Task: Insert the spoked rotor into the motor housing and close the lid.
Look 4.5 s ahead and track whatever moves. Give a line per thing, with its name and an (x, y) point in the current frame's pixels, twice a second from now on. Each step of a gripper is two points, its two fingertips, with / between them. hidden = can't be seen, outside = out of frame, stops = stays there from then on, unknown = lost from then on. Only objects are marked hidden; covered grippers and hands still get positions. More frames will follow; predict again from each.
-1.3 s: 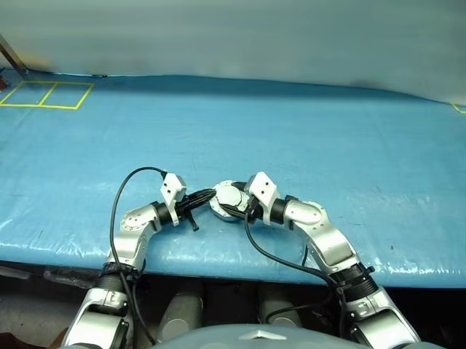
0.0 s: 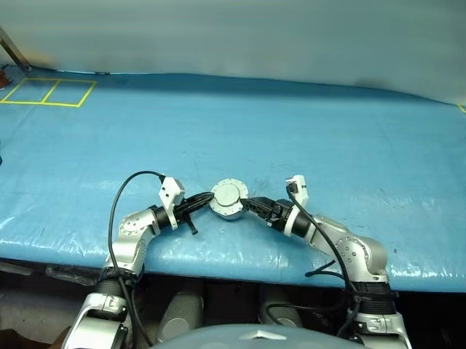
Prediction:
round silver motor housing: (229, 199) (228, 200) (233, 190) (236, 165) (227, 164) (216, 169) (213, 172) (144, 165) (110, 173) (94, 184)
left gripper: (214, 193)/(213, 196) (214, 192)/(212, 196) (206, 179)/(204, 182) (210, 171)/(209, 177) (216, 163)/(215, 172) (222, 154)/(221, 167) (220, 157)/(219, 169) (145, 150)/(148, 162) (107, 159)/(114, 171) (67, 180)/(82, 190)
right gripper: (240, 199)/(243, 205) (240, 200)/(243, 205) (248, 185)/(249, 191) (254, 161)/(255, 170) (246, 160)/(247, 169) (235, 165)/(237, 172) (235, 163)/(240, 165) (251, 155)/(254, 156) (258, 154)/(260, 157) (264, 153)/(265, 156)

